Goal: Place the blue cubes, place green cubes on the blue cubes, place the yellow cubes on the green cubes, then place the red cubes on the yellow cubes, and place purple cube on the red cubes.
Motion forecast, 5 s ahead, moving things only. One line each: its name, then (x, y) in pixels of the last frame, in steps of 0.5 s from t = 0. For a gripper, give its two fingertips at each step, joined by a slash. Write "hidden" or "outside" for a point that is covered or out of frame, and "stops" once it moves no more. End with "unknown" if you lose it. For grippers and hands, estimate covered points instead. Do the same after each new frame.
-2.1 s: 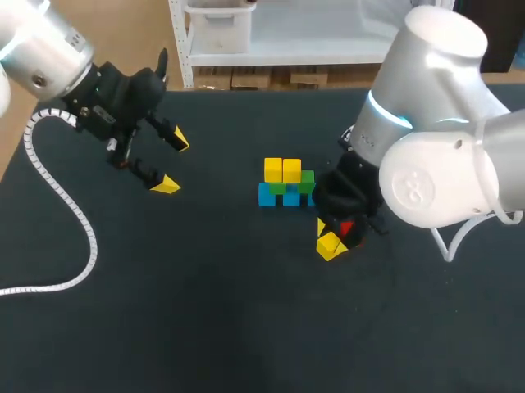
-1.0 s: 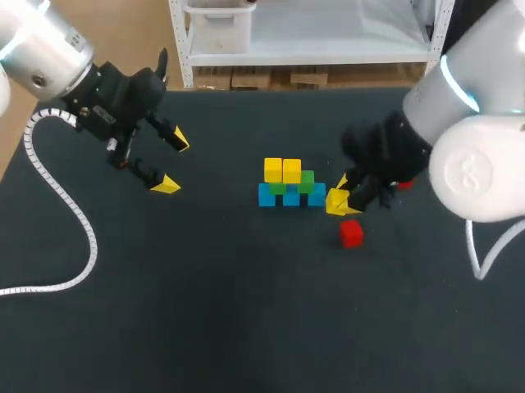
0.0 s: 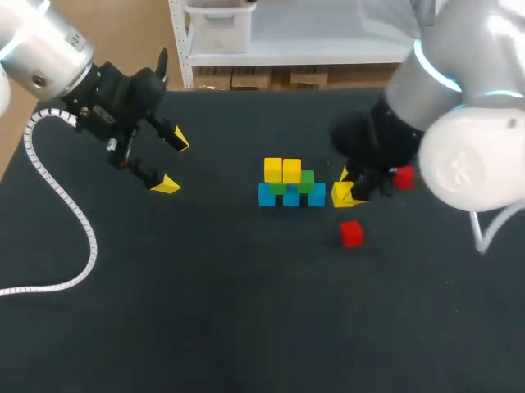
yellow cube: (343, 194) (334, 176) (326, 169) (318, 167) (313, 168) stops
robot's right gripper: (349, 200)/(346, 185) (336, 180)/(335, 166) (327, 173)/(327, 159) (323, 173)/(323, 159) (316, 174)/(316, 160) stops

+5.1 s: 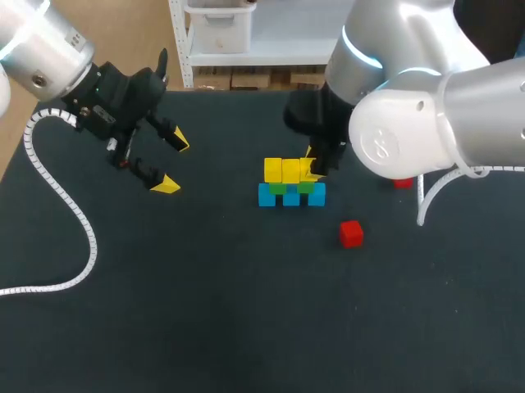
robot's right gripper: (313, 176)/(312, 160) (313, 182)/(311, 154) (335, 180)/(332, 141) (367, 189)/(365, 150) (390, 201)/(385, 162) (422, 196)/(415, 158) (426, 191)/(420, 155) (410, 184)/(405, 162) (405, 185)/(400, 164) (410, 185)/(406, 167) (406, 182)/(403, 169)

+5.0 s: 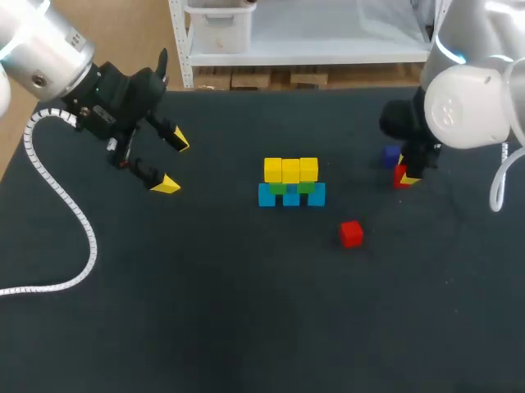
red cube: (403, 176) (390, 163) (375, 148) (343, 140) (312, 142) (302, 150) (300, 155) stops
robot's right gripper: (406, 182)/(403, 169) (403, 179)/(400, 168) (379, 152)/(377, 139) (342, 146)/(340, 133) (314, 146)/(313, 133) (303, 156)/(302, 143) (303, 161)/(303, 148) stops

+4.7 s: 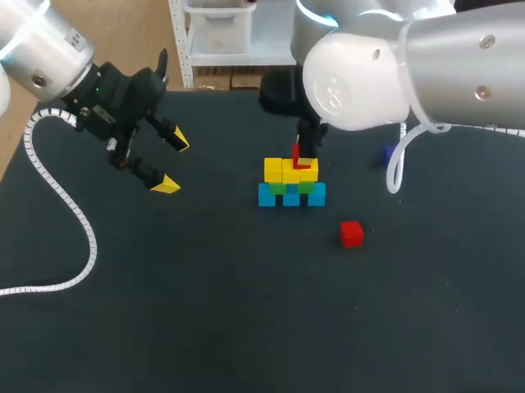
robot's right gripper: (304, 162)/(303, 150) (305, 163)/(304, 150) (304, 163)/(303, 151) (304, 163)/(303, 150) (305, 165)/(304, 148) (307, 168)/(304, 138) (337, 164)/(334, 127) (405, 187)/(392, 147) (449, 201)/(435, 160) (461, 201)/(446, 161) (473, 196)/(461, 157)

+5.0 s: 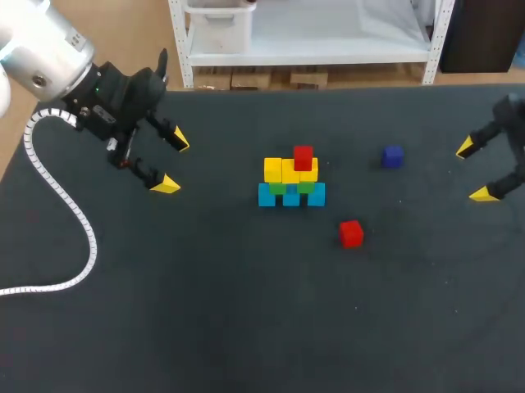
red cube: (351, 234) (351, 234) (351, 234) (351, 234) (351, 234) (351, 234) (351, 234) (351, 234) (351, 234) (341, 234) (331, 234)
robot's left gripper: (184, 149)/(175, 188) (184, 149)/(175, 188) (201, 171)/(199, 212) (226, 190)/(219, 240) (199, 175)/(183, 224) (162, 160)/(134, 206) (151, 152)/(127, 196) stops
robot's right gripper: (473, 196)/(461, 157) (473, 195)/(461, 155) (473, 195)/(461, 155) (473, 195)/(461, 155) (473, 195)/(461, 155) (473, 195)/(461, 155) (464, 203)/(447, 162) (399, 250)/(381, 205) (366, 249)/(350, 207) (360, 243)/(348, 214) (350, 238)/(344, 224)

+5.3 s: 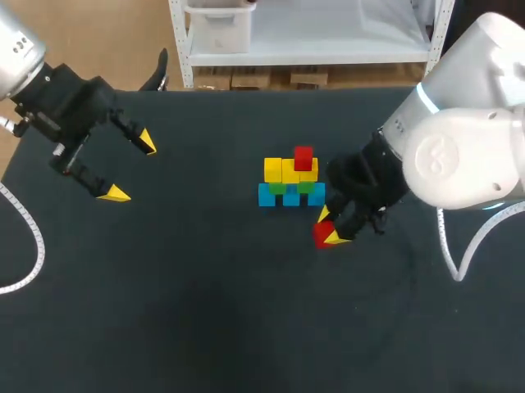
red cube: (325, 234) (291, 255) (271, 269) stops
robot's left gripper: (151, 152)/(127, 196) (151, 152)/(127, 196) (151, 152)/(127, 196) (151, 152)/(127, 196) (151, 152)/(127, 196) (151, 152)/(127, 196) (151, 152)/(127, 196) (151, 152)/(127, 196) (174, 177)/(163, 223) (197, 214)/(198, 262) (225, 226)/(229, 272)
robot's right gripper: (330, 240)/(324, 226) (294, 262)/(290, 247) (273, 276)/(269, 261) (274, 281)/(267, 255) (311, 260)/(306, 216) (404, 228)/(403, 185) (479, 197)/(470, 155) (491, 194)/(480, 152) stops

